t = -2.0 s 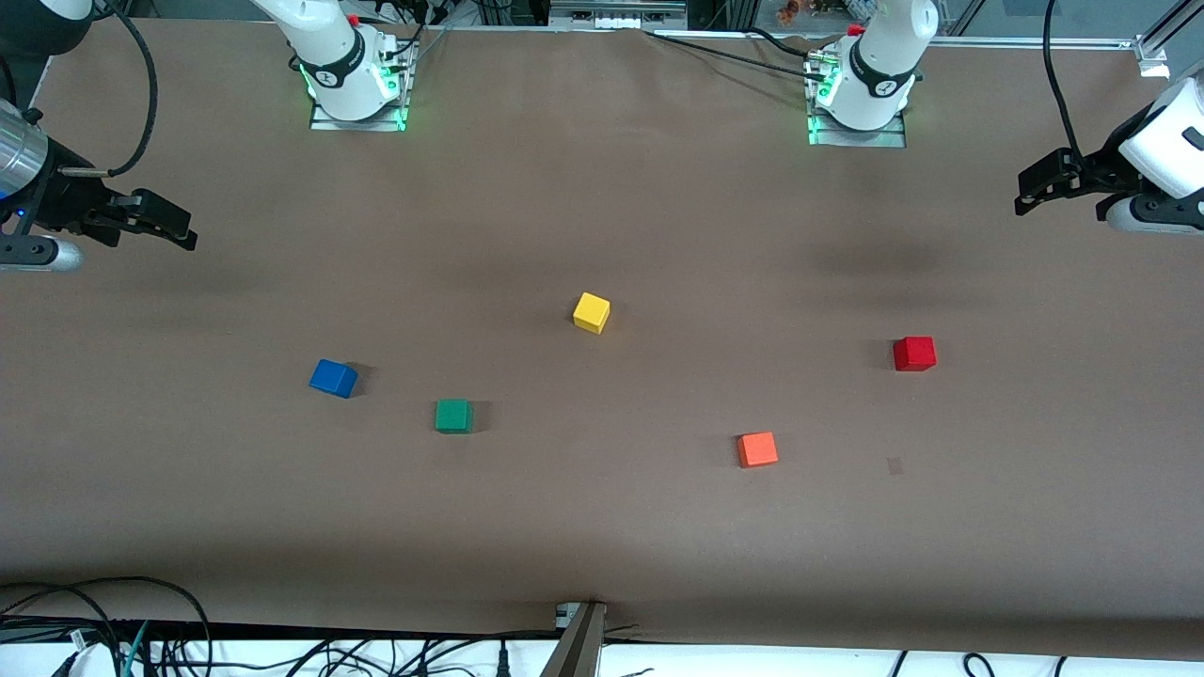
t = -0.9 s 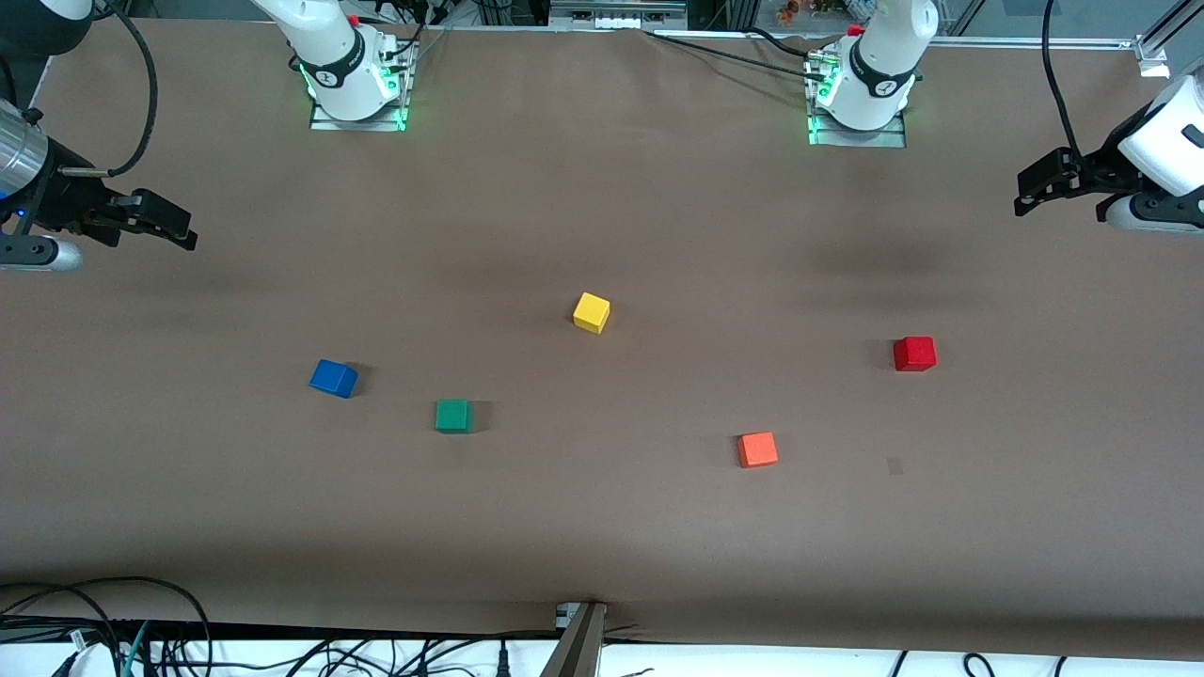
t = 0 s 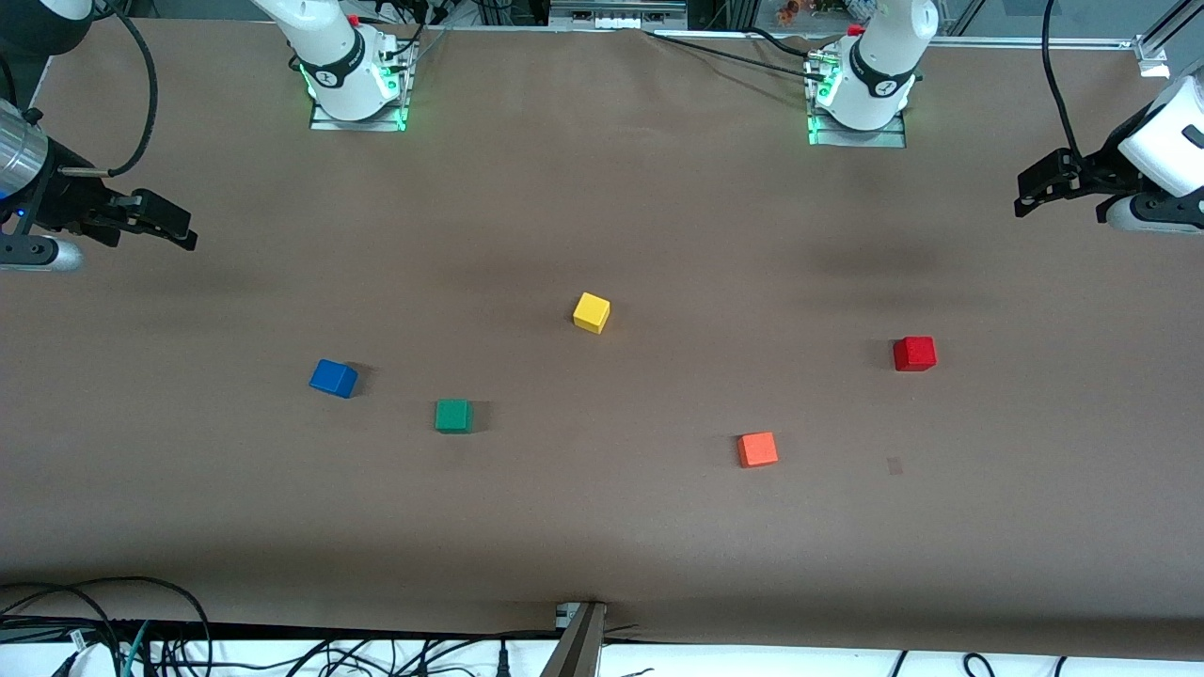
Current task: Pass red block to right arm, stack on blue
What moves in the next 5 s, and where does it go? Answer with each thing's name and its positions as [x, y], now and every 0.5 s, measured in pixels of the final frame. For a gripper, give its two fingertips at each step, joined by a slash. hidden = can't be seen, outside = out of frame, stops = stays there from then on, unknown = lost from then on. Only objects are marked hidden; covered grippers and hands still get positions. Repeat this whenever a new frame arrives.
robot's left gripper: [1019, 209]/[1094, 215] [1019, 213]/[1095, 219] [1009, 245]/[1081, 251] [997, 261]/[1066, 268] [996, 291]/[1059, 295] [980, 308]/[1038, 311] [959, 350]/[1015, 354] [922, 376]/[972, 381] [903, 358]/[951, 362] [902, 350]/[950, 354] [907, 350]/[936, 353]

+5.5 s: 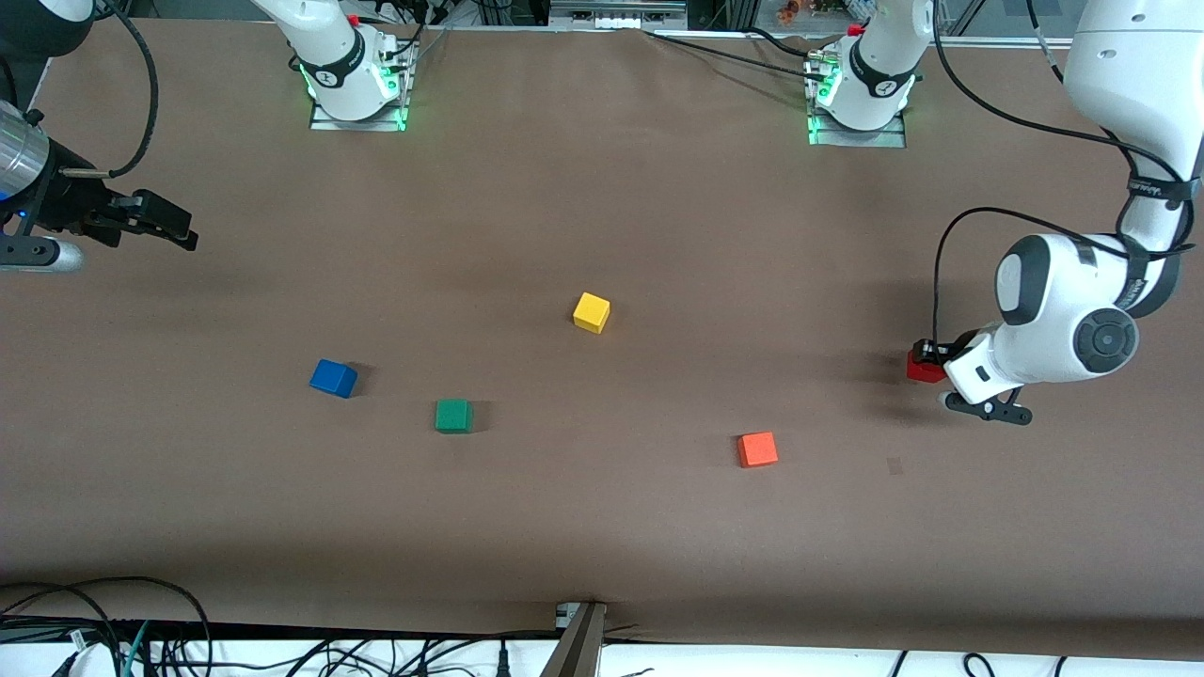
red block: [926, 365] [934, 376] [850, 370] [748, 322] [656, 283] [584, 277] [579, 279] [575, 282] [572, 284] [570, 282] [527, 293]
robot's left gripper: [916, 357]/[944, 364] [933, 362]/[958, 382] [850, 352]/[864, 381] [760, 304]/[762, 339] [663, 251]/[659, 291] [594, 253]/[593, 293] [589, 260]/[589, 299] [582, 261]/[581, 300] [582, 262]/[582, 302] [640, 276]/[640, 346] [774, 282]/[769, 347]
robot's right gripper: [121, 240]/[191, 244] [201, 211]/[259, 209] [298, 206]/[334, 197] [378, 267]/[395, 272] [499, 296]/[507, 308] [536, 298]/[538, 313] [555, 290]/[557, 301] [576, 279]/[579, 288] [580, 281]/[581, 288] [576, 280]/[579, 286] [520, 297]/[536, 295]

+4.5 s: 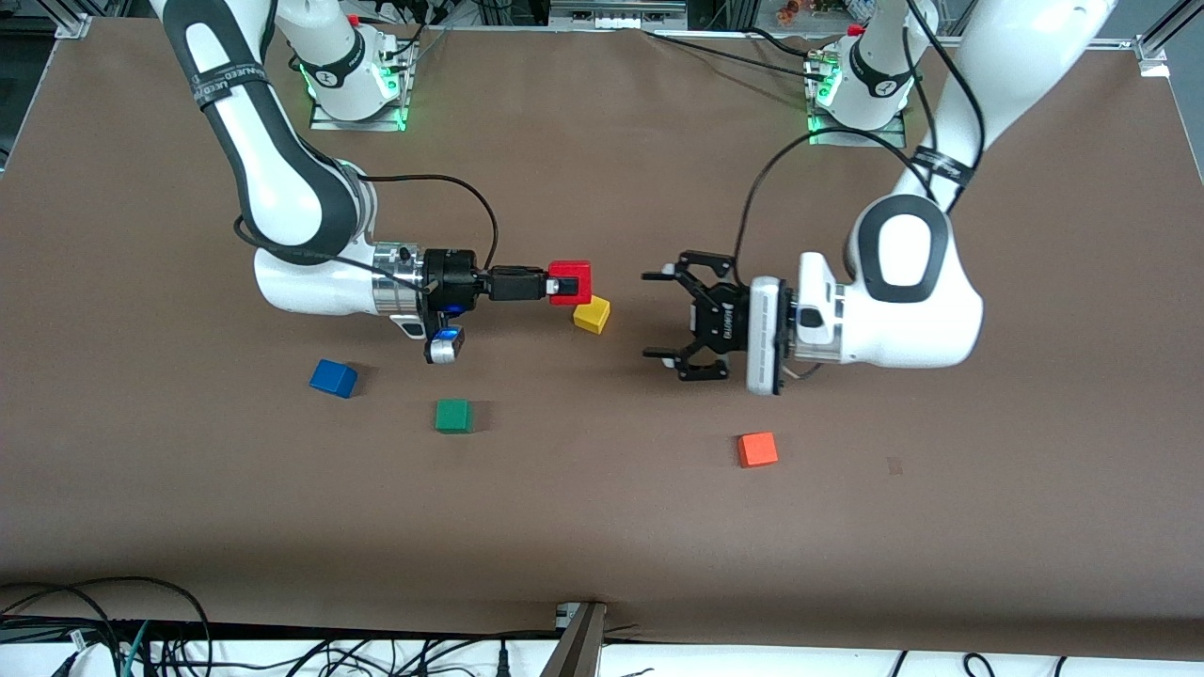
red block: [570, 282] [521, 294] [399, 332] [324, 365] [318, 375] stops
robot's left gripper: [645, 277]/[646, 347] [786, 282]/[781, 346] [908, 260]/[919, 322] [993, 188]/[1046, 239] [993, 157]/[1063, 191] [1000, 158]/[1074, 186] [1001, 157]/[1078, 186] [1008, 166]/[1091, 183] [981, 208]/[1059, 214] [983, 241]/[1059, 246] [986, 242]/[1064, 246]
robot's right gripper: [574, 281]/[578, 285] [513, 299]/[530, 296] [396, 333]/[423, 327] [292, 377]/[326, 368] [305, 385]/[337, 377] [295, 381]/[341, 373] [245, 364]/[307, 358] [155, 283]/[225, 286] [100, 280]/[174, 288] [101, 239]/[175, 243] [79, 222]/[147, 232]

